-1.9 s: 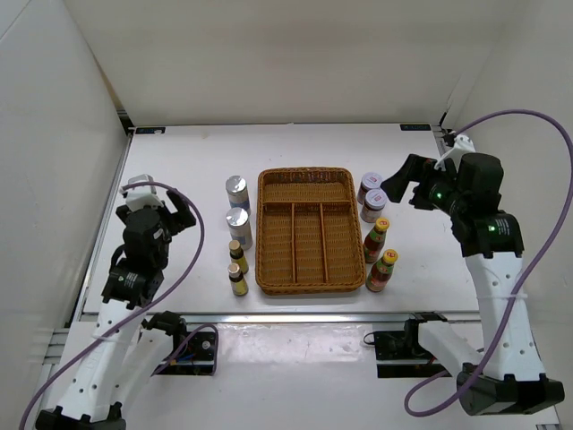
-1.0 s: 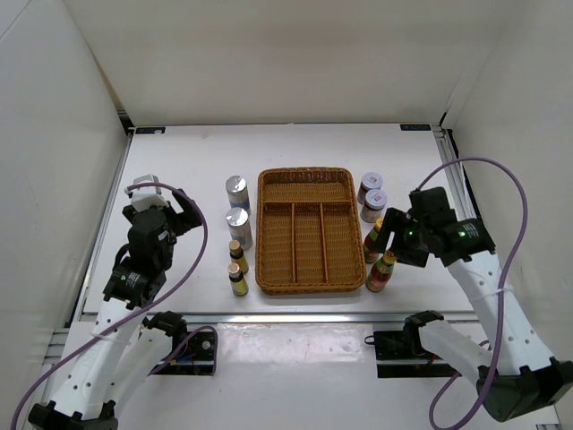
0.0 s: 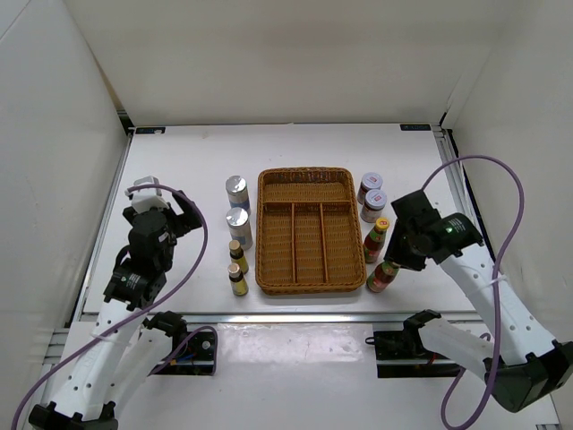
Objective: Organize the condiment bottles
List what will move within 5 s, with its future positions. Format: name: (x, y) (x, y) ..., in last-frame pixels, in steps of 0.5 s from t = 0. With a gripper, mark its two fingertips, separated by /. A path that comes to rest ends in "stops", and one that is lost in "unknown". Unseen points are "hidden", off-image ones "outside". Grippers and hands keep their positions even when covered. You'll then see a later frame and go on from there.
red sauce bottle with yellow cap: (383, 273) (378, 251) (350, 252) stops
red sauce bottle with yellow cap: (375, 240) (375, 240) (375, 240) (375, 240) (375, 240) (375, 240) (375, 240) (375, 238) (370, 213) (337, 218) (334, 217)
robot's right gripper: (388, 259)/(401, 264) (389, 236)/(402, 241) (351, 237)/(364, 239) (346, 241)/(362, 242) (344, 219)/(373, 223) (373, 214)/(401, 219) (370, 228)/(393, 233) (374, 229)/(386, 232) (376, 199)/(388, 201) (346, 199)/(348, 199) (342, 198)/(346, 198)

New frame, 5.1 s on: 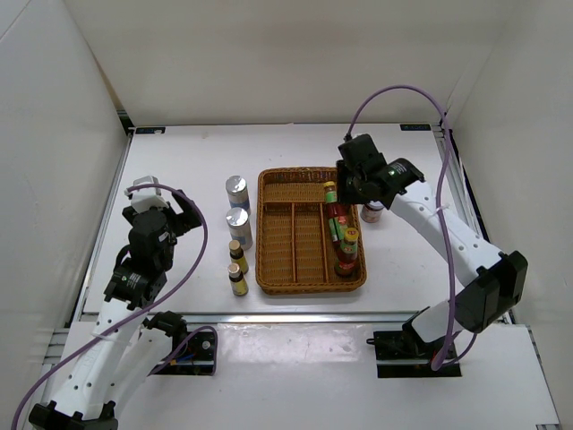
robot's right gripper: (339, 198)/(350, 197) (335, 171)/(357, 170) (318, 190)/(338, 191) (323, 195)/(332, 196) (327, 190)/(338, 188) (335, 202)/(347, 200) (338, 193)/(350, 192) (340, 189)/(351, 190) (339, 194)/(355, 195) (339, 177)/(371, 180) (382, 172)/(410, 184)

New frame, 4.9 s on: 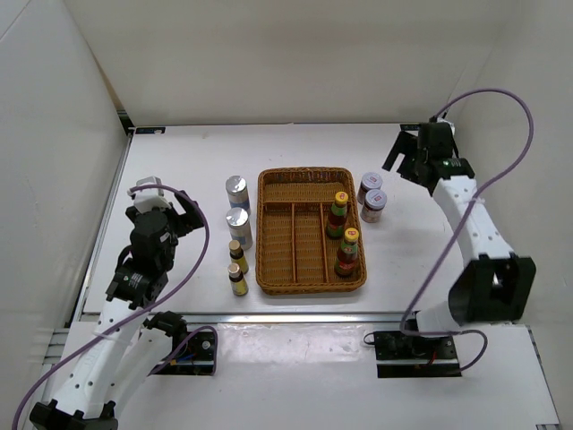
small jar with white lid: (373, 206) (373, 206) (372, 193) (360, 166) (333, 185) (329, 187) stops
small jar with white lid: (369, 187) (369, 187) (369, 187) (369, 187) (369, 187) (369, 187) (368, 187) (367, 184) (365, 162) (308, 136) (299, 169)
robot's right gripper: (387, 165)/(416, 178) (363, 194)/(389, 202) (367, 198)/(387, 203) (352, 144)/(373, 147) (321, 182)/(339, 182) (318, 176)/(345, 174) (360, 173)/(388, 178) (356, 184)/(375, 189) (364, 155)/(385, 158) (292, 145)/(312, 141) (292, 173)/(309, 166)

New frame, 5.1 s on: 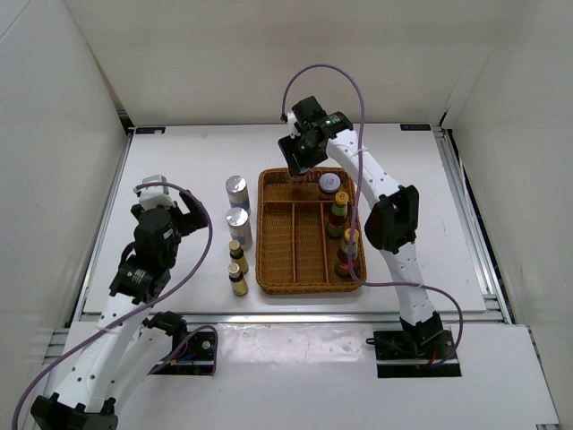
small jar with white lid: (298, 173) (293, 180) (297, 186) (297, 186) (297, 186) (297, 186) (297, 186) (297, 186) hidden hidden (297, 186)
silver-lidded shaker with blue label: (239, 228) (239, 228) (239, 228) (239, 228) (239, 228) (237, 221) (235, 201) (289, 200) (309, 208) (306, 214) (307, 216)
robot's left gripper: (168, 211)/(199, 203) (168, 210)/(199, 203) (172, 210)/(203, 203) (204, 210)/(233, 211) (223, 211)/(251, 216) (226, 217)/(246, 221) (212, 190)/(235, 192) (280, 187)/(299, 196) (302, 191)/(319, 201) (297, 191)/(322, 205) (229, 152)/(260, 162)
robot's right gripper: (292, 174)/(309, 166) (291, 187)/(308, 177) (297, 160)/(326, 150) (343, 169)/(379, 161) (353, 193)/(389, 184) (360, 201)/(396, 191) (369, 204)/(406, 195) (377, 209)/(415, 200) (383, 212)/(421, 203) stops

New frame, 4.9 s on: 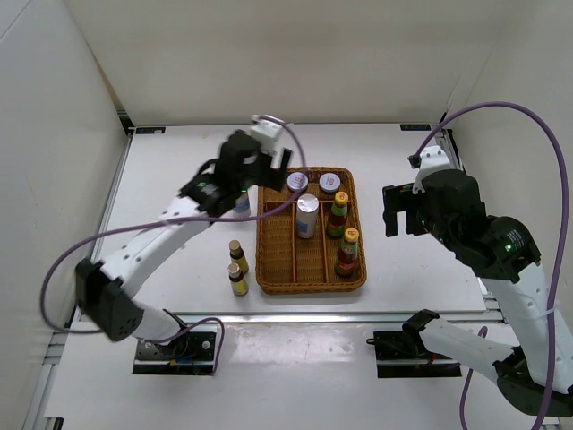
silver-lidded shaker with blue label: (238, 196) (238, 196) (238, 196) (238, 198) (248, 191) (301, 230) (306, 244) stops
robot's left gripper: (256, 157)/(285, 170) (214, 194)/(242, 200) (223, 191)/(250, 197) (224, 187)/(243, 190) (226, 179)/(247, 184) (293, 205)/(308, 222) (299, 226)/(315, 241) (291, 206)/(316, 227) (213, 209)/(242, 215) (224, 244)/(247, 248) (230, 247)/(241, 249)
robot's right gripper: (385, 214)/(424, 206) (383, 215)/(422, 206) (382, 215)/(420, 206) (367, 215)/(403, 204) (383, 214)/(422, 205) (395, 219)/(435, 211) (398, 222)/(438, 214) (399, 222)/(439, 214) (396, 224)/(436, 216) stops

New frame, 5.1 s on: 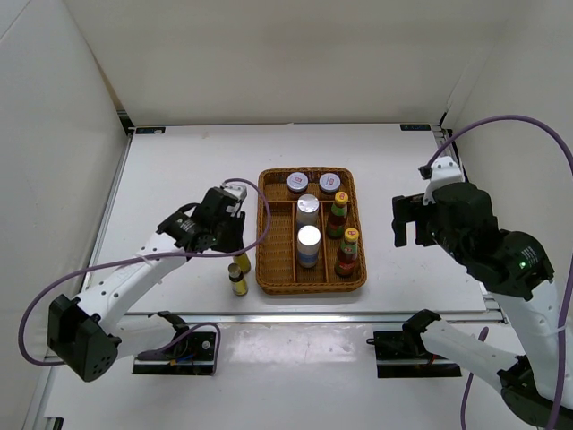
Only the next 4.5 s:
small yellow-labelled bottle: (240, 256) (263, 197) (280, 206) (282, 205) (282, 205) (282, 205) (282, 205) (282, 205) (282, 205) hidden
small yellow-labelled bottle: (237, 279) (237, 279) (237, 279) (237, 279) (237, 279) (237, 279) (237, 280) (239, 272) (259, 239) (278, 238)
robot's left gripper: (231, 244)/(241, 246) (255, 187)/(265, 190) (275, 196)/(285, 199) (268, 187)/(296, 197) (225, 225)/(256, 233) (219, 260)/(249, 263) (228, 272)/(243, 273) (225, 264)/(237, 265) (259, 228)/(270, 231) (277, 225)/(287, 229)

